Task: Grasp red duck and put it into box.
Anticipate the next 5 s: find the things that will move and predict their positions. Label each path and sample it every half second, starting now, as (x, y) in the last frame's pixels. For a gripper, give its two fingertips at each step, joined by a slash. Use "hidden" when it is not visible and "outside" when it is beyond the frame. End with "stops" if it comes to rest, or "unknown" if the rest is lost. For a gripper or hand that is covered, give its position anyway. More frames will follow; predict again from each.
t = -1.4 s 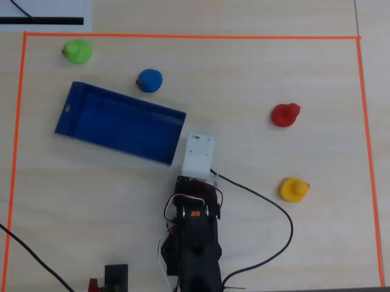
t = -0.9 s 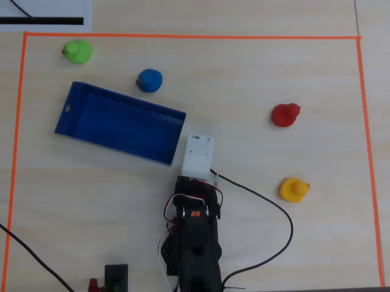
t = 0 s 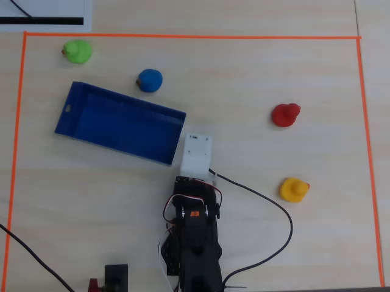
red duck: (285, 115) (285, 115) (285, 115) (285, 115) (285, 115) (285, 115) (285, 115) (271, 110) (196, 83) (149, 95) (141, 115)
gripper: (192, 180)/(191, 180) (222, 148)/(218, 147) (313, 112)/(296, 94) (342, 118)/(321, 96) (318, 112)/(299, 93) (305, 116)/(288, 98) (296, 123)/(279, 107) (292, 122)/(284, 115) (242, 77)/(238, 73) (124, 99)/(119, 97) (139, 135)/(135, 133)

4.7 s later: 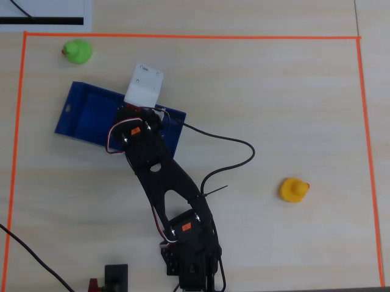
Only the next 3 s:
red duck: (138, 111) (144, 119) stops
gripper: (133, 120)/(129, 118) (140, 139)/(134, 137) (159, 112)/(143, 105) (205, 114)/(205, 114) (201, 166)/(201, 166) (201, 181)/(200, 181) (201, 181)/(200, 181)

